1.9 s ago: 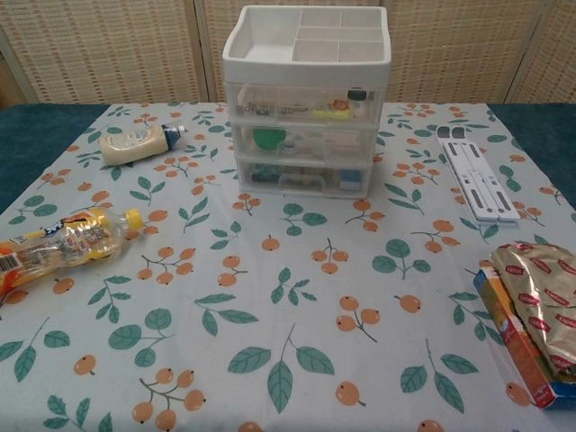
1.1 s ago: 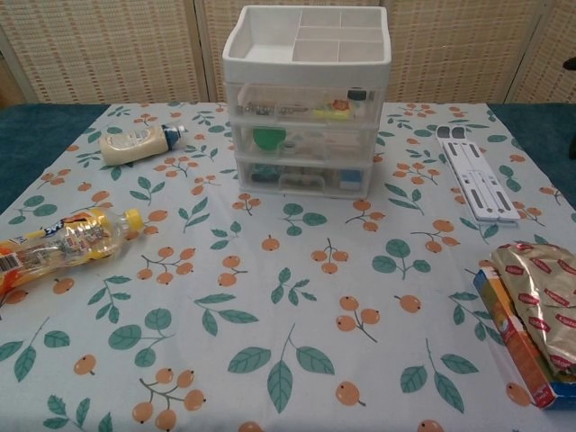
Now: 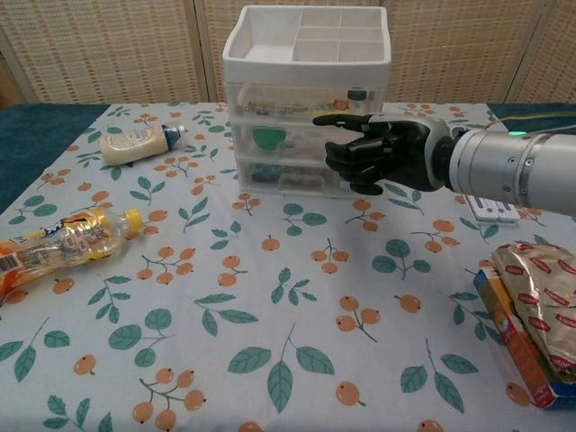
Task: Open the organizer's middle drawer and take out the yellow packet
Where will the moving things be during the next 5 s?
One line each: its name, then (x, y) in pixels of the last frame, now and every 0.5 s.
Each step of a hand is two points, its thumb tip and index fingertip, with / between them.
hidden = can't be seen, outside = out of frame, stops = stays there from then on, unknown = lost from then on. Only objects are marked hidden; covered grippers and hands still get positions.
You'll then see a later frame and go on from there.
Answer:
yellow packet: (334, 111) (334, 111) (330, 110) (326, 112) (325, 118) (325, 120) (325, 120) (325, 120) (323, 131) (323, 149) (323, 154)
clear plastic drawer: (306, 95) (306, 95) (302, 94) (299, 96) (297, 101) (297, 103) (297, 103) (297, 103) (294, 114) (291, 129) (290, 133)
robot hand: (352, 187)/(315, 121) (323, 181)/(289, 119) (310, 175)/(275, 115) (307, 177)/(268, 119) (314, 189)/(270, 132) (332, 190)/(274, 124) (365, 155)/(300, 90) (375, 150)/(313, 92) (378, 155)/(308, 117) (392, 166)/(309, 133) (415, 168)/(325, 134)

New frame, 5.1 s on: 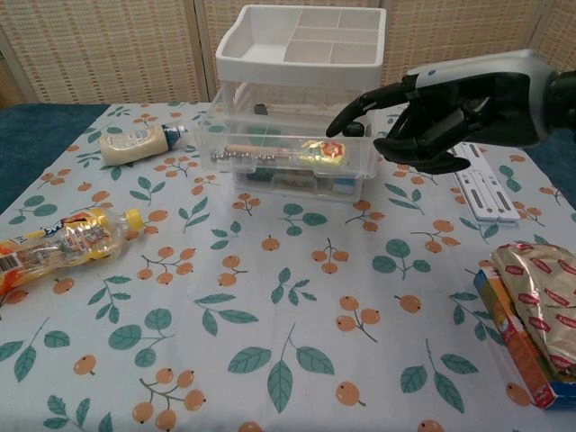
yellow packet: (323, 154) (323, 154) (323, 154) (323, 154) (323, 154) (323, 154) (320, 153) (313, 148) (311, 146) (307, 143) (301, 141)
robot hand: (420, 168)/(328, 134) (388, 96)/(300, 74) (343, 85)/(274, 58) (323, 112)/(258, 69) (329, 132)/(263, 97) (328, 141)/(262, 111) (323, 147)/(257, 120) (311, 139)/(244, 109) (322, 143)/(256, 113) (322, 150)/(256, 121) (315, 151)/(254, 124)

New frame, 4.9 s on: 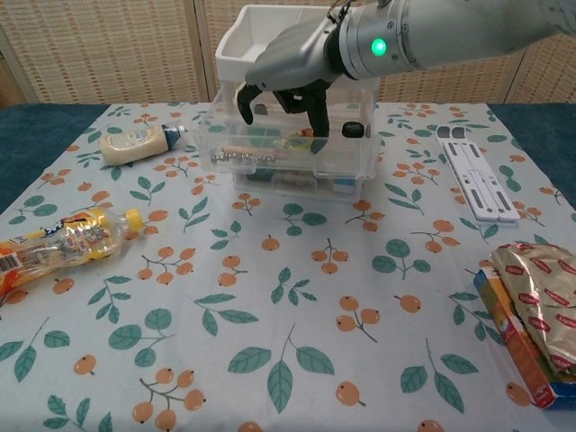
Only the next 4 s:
yellow packet: (301, 141) (301, 140) (299, 138) (287, 126) (317, 86) (391, 132) (414, 210) (375, 271) (366, 283)
robot hand: (314, 151)/(248, 122) (318, 151)/(275, 130) (314, 149)/(285, 131) (302, 136)/(277, 118) (330, 98)/(308, 74) (403, 147)/(382, 120) (427, 223)/(405, 198) (433, 237)/(376, 188) (548, 191)/(525, 136)

